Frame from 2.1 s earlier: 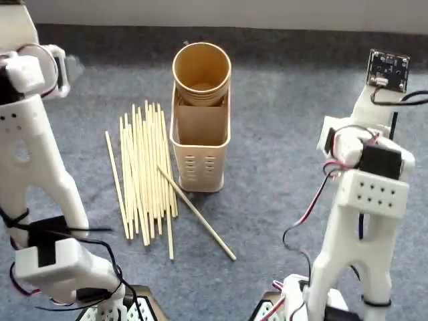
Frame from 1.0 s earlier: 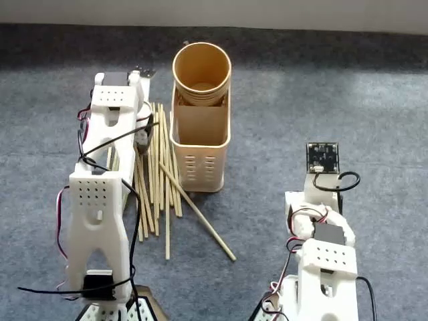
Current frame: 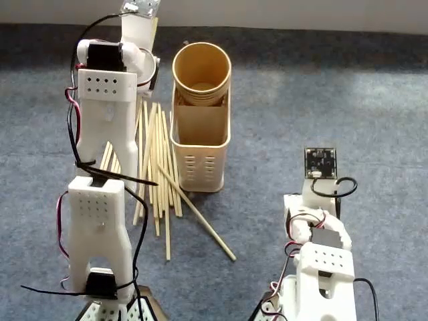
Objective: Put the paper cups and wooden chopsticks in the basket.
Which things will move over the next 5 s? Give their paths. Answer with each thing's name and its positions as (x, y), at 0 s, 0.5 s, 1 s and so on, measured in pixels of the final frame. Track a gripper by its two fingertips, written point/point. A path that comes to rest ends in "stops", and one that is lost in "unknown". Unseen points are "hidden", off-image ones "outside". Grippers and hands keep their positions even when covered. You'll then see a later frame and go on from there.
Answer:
wooden chopstick: (136, 84) (167, 74) (197, 65) (213, 68) (220, 79) (184, 109) (184, 109) (184, 109) (184, 109) (184, 109) (193, 108)
wooden chopstick: (138, 86) (169, 76) (199, 67) (215, 70) (223, 82) (216, 112) (216, 112) (216, 112) (216, 112) (216, 112) (226, 112)
wooden chopstick: (141, 160) hidden hidden hidden hidden (141, 155) (141, 155) (141, 155) (144, 164) (146, 171) (145, 171)
wooden chopstick: (138, 164) hidden hidden hidden hidden (136, 164) (136, 164) (136, 164) (142, 158) (146, 154) (145, 159)
wooden chopstick: (99, 182) (97, 184) (96, 185) (95, 186) (95, 186) (98, 184) (98, 184) (98, 184) hidden (86, 187) (87, 187)
left gripper: (139, 77)/(146, 78) (171, 52)/(179, 53) (203, 27)/(213, 28) (219, 28)/(230, 30) (226, 47)/(237, 49) (137, 33)/(171, 35) (43, 134)/(78, 130) (94, 160)/(128, 169) (103, 160)/(122, 167) (117, 146)/(124, 151) (133, 149)/(140, 155)

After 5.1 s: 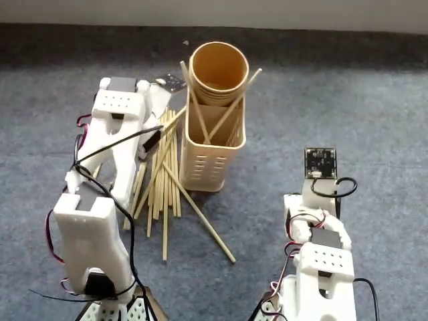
wooden chopstick: (197, 108) (181, 108) stops
wooden chopstick: (229, 112) (213, 110) stops
wooden chopstick: (145, 171) (139, 167) (137, 170) (136, 171) (134, 165) hidden hidden (211, 55) (223, 59) (220, 70) (218, 95)
wooden chopstick: (144, 160) (136, 164) (139, 169) (140, 171) (137, 166) hidden hidden (214, 56) (225, 60) (224, 73) (224, 100)
beige plastic basket: (212, 135) (197, 135) (200, 136) stops
left gripper: (136, 152)/(144, 159) (128, 158)/(139, 165) (119, 154)/(135, 159) (121, 155)/(139, 158) (128, 157)/(140, 160) (119, 103)/(127, 105) (152, 34)/(162, 36) (224, 21)/(236, 25) (231, 33)/(243, 37) (227, 33)/(241, 39) (229, 33)/(249, 42)

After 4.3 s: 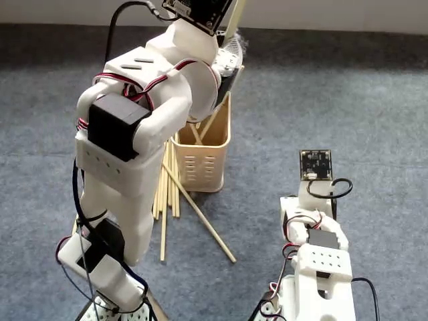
wooden chopstick: (221, 60) (219, 85) (217, 110) stops
wooden chopstick: (224, 62) (224, 89) (225, 116) (220, 121) stops
wooden chopstick: (88, 185) (88, 185) (88, 185) (88, 185) (88, 185) (88, 185) (88, 185) (100, 148) (115, 102) (135, 78) (158, 69)
wooden chopstick: hidden hidden hidden (102, 160) (102, 160) (102, 160) (102, 160) (108, 134) (116, 100) (132, 81) (153, 70)
left gripper: (226, 33)/(238, 38) (228, 33)/(246, 41) (231, 33)/(254, 43) (30, 60)/(63, 62) (27, 178)/(62, 177) (66, 171)/(102, 179) (75, 173)/(110, 184) (89, 144)/(113, 153) (106, 107)/(118, 113) (129, 80)/(137, 85) (156, 60)/(166, 66)

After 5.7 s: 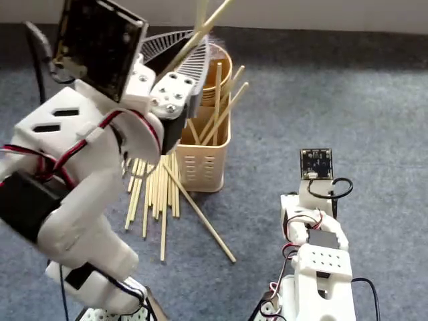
wooden chopstick: (191, 57) (199, 61) (208, 66) (229, 70) (237, 80) (243, 95) (251, 115) (259, 135) (263, 147) stops
wooden chopstick: (182, 55) (196, 64) (210, 73) (228, 82) (224, 90) (202, 103) (164, 122) (126, 141) (104, 152) stops
left gripper: (194, 32)/(207, 38) (198, 55)/(209, 60) (201, 77)/(212, 82) (216, 86)/(226, 91) (205, 89)/(221, 94) (178, 96)/(200, 101) (139, 111)/(166, 114) (100, 125)/(131, 126) (79, 147)/(113, 148) (83, 165)/(113, 152) (99, 165)/(123, 152)

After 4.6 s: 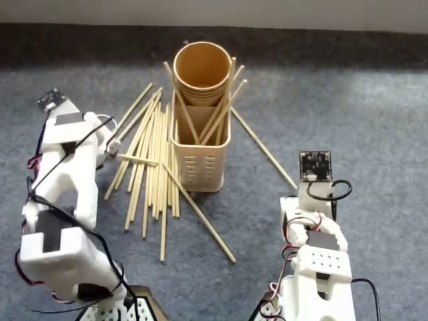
wooden chopstick: (263, 147) (263, 147) (263, 147) (263, 147) (263, 147) (263, 147) (301, 107) (280, 64) (226, 60) (192, 98) (179, 120)
wooden chopstick: (104, 152) (100, 150) (114, 141) (122, 135) (122, 134) (120, 132) stops
left gripper: (84, 167)/(112, 151) (102, 165)/(126, 152) (116, 165)/(136, 163) (125, 162)/(151, 168) (125, 159)/(162, 167) (121, 160)/(156, 167) (119, 160)/(154, 167) (119, 160)/(154, 167) (119, 160)/(154, 167) (119, 160)/(154, 167) (115, 152)/(149, 157)
right gripper: (304, 205)/(312, 205) (304, 205)/(312, 205) (304, 205)/(312, 205) (306, 199)/(314, 199) (298, 179)/(311, 177) (285, 179)/(299, 174) (304, 141)/(315, 138) (272, 93)/(282, 94) (219, 94)/(230, 93) (206, 109)/(225, 103) (277, 127)/(303, 123)

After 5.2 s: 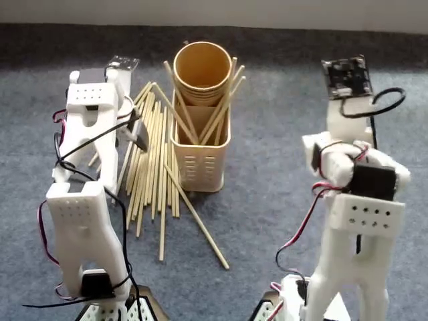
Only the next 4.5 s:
wooden chopstick: (152, 164) (147, 162) (138, 137) (150, 159) (148, 158) (133, 110) (117, 63) (204, 64) (217, 64) (216, 69)
left gripper: (112, 147)/(146, 151) (136, 163)/(155, 168) (135, 135)/(143, 138) (142, 165)/(161, 169) (142, 159)/(151, 162) (130, 100)/(140, 103) (117, 42)/(129, 43) (206, 46)/(218, 50) (217, 50)/(228, 54) (203, 62)/(225, 67)
right gripper: (324, 137)/(351, 135) (309, 204)/(324, 205) (306, 209)/(321, 210) stops

